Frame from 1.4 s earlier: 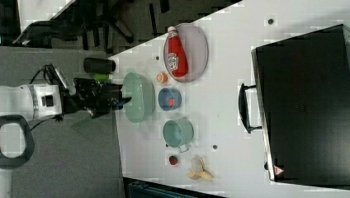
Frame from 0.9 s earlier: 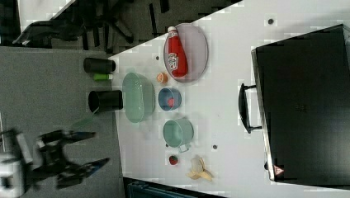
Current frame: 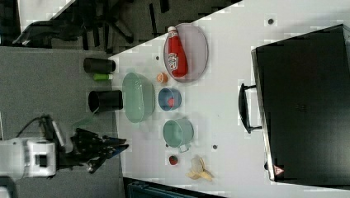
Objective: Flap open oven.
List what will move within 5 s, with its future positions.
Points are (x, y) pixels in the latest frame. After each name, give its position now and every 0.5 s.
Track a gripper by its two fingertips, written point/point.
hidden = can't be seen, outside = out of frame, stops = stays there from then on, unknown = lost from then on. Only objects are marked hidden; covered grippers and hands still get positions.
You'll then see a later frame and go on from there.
oven door with black handle: (256, 108) (256, 108) (256, 108) (256, 108) (256, 108) (256, 108) (256, 108) (254, 108) (251, 107) (249, 106) (248, 106)
black robot gripper: (126, 141)/(129, 146) (148, 135)/(152, 139) (179, 124)/(184, 128) (210, 119)/(215, 121) (241, 116)/(245, 116) (247, 114)/(251, 114) (254, 113)/(258, 112) (252, 111)/(255, 110) (245, 110)/(247, 109) (240, 111)/(242, 110) (235, 112)/(237, 112)

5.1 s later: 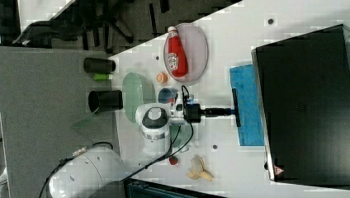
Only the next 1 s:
black robot gripper: (234, 112)/(236, 112) (211, 106)/(214, 107) (189, 99)/(192, 102)

